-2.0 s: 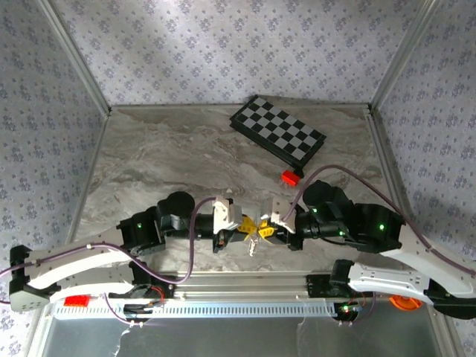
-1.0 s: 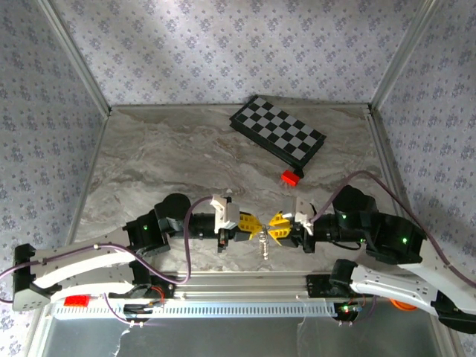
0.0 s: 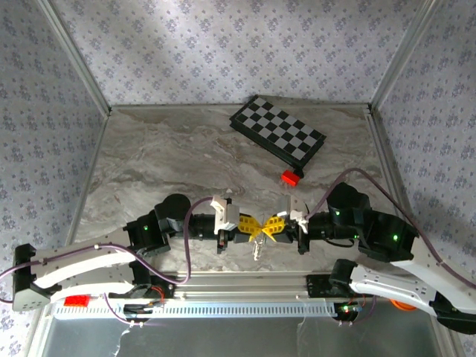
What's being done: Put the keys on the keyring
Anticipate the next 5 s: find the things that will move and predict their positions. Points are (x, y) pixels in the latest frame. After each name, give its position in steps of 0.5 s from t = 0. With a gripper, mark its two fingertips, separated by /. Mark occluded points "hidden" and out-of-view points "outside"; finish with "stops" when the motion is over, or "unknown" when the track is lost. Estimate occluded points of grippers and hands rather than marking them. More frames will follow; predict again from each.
key with green tag: (267, 227) hidden hidden hidden hidden (268, 226) (271, 227) (276, 227) (272, 226) (265, 224) (256, 220)
robot's left gripper: (261, 228)/(261, 228) (258, 219)/(259, 230) (259, 222)/(260, 230) (258, 224)/(259, 228) (257, 228)/(257, 228) (258, 225)/(258, 225) (261, 224)/(261, 224) (262, 223)/(262, 223) (262, 224)/(262, 224) (261, 225)/(261, 225) (256, 211)/(258, 219)

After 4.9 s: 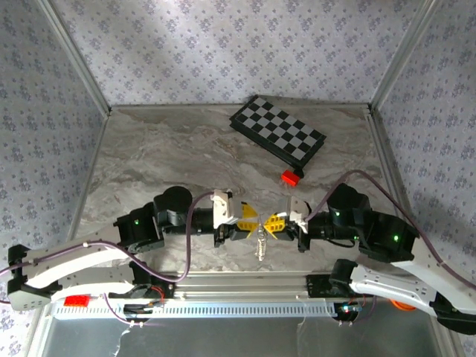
key with green tag: (257, 220) (256, 220) (258, 223) (259, 224) (262, 225) (268, 228) (276, 231) (276, 233) (277, 234) (275, 233) (268, 229)
robot's left gripper: (256, 214)/(258, 223) (256, 216)/(257, 224) (257, 218)/(258, 225) (259, 218)/(260, 224) (260, 223)/(260, 223) stops
robot's right gripper: (264, 226)/(264, 226) (265, 223)/(265, 223) (264, 224)/(264, 224) (263, 226)/(263, 226) (263, 226)/(263, 226) (264, 232)/(265, 226) (266, 238)/(266, 227) (264, 239)/(264, 229) (262, 243)/(262, 230) (260, 240)/(260, 230) (259, 234)/(259, 228)

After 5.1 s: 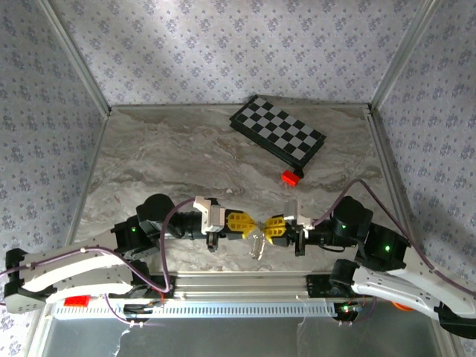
metal keyring plate with small rings: (257, 238) (257, 235) (259, 235) (258, 233) (258, 232) (254, 227) (250, 219) (247, 211) (244, 202) (244, 192) (237, 178)
key with green tag: (266, 226) (266, 225) (269, 224) (269, 220) (268, 216) (263, 213) hidden hidden hidden hidden hidden
robot's left gripper: (255, 223)/(255, 223) (255, 221)/(255, 221) (259, 220)/(259, 220) (259, 220)/(259, 220) (258, 218)/(258, 218) (254, 215)/(254, 215) (242, 208)/(247, 223) (232, 202)/(244, 232) (220, 199)/(237, 227) (209, 199)/(228, 224) (205, 198)/(225, 222)
robot's right gripper: (260, 231)/(260, 228) (262, 229)/(262, 228) (266, 226)/(266, 226) (270, 220)/(270, 220) (273, 216)/(273, 215) (269, 211)/(269, 211) (266, 203)/(266, 202) (265, 199)/(265, 199) (261, 190)/(261, 190) (255, 179)/(255, 178) (247, 166)/(247, 166)

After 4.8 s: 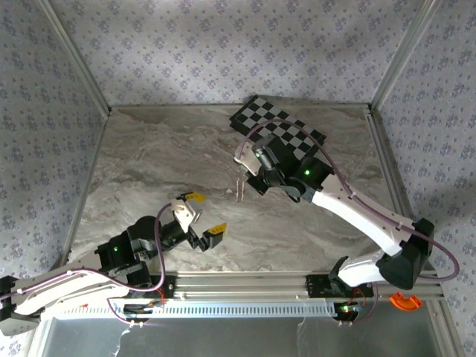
metal keyring plate with small rings: (241, 182) (231, 172) (224, 170) (221, 169) (223, 172) (226, 174) (230, 182) (232, 189) (235, 195) stops
key with green tag: hidden (234, 158) (224, 154) (221, 156) (223, 162) (229, 170) (237, 180) (246, 199) (249, 213) (251, 219) (248, 223)
robot's left gripper: (206, 199)/(226, 223) (206, 198)/(226, 221) (205, 199)/(225, 221) (203, 198)/(224, 220) (202, 197)/(223, 219) (201, 197)/(222, 219) (200, 198)/(221, 219) (198, 197)/(219, 218) (196, 197)/(217, 218) (192, 198)/(214, 218) (189, 197)/(212, 216)
robot's right gripper: (250, 171)/(250, 171) (241, 162)/(241, 162) (230, 157)/(230, 157) (228, 159)/(228, 159) (232, 168)/(232, 168) (238, 176)/(238, 176) (244, 184)/(244, 184) (254, 201)/(254, 201) (256, 220)/(256, 220) (258, 222)/(258, 222) (254, 221)/(257, 219)

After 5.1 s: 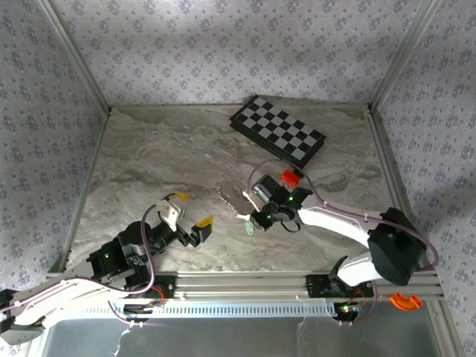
robot's left gripper: (189, 197)/(212, 216) (175, 195)/(201, 210) (159, 191)/(189, 200) (142, 191)/(172, 194) (131, 194)/(161, 193) (126, 198)/(155, 196) (121, 197)/(149, 192) (121, 194)/(149, 188) (129, 177)/(156, 173) (132, 172)/(158, 170) (128, 174)/(154, 170)
robot's right gripper: (254, 221)/(258, 217) (264, 213)/(277, 202) (289, 193)/(317, 186) (317, 185)/(345, 189) (326, 188)/(354, 194) (325, 193)/(353, 198) (326, 189)/(353, 195) (329, 181)/(356, 188) (329, 172)/(355, 179) (325, 166)/(351, 171) (325, 167)/(351, 171)

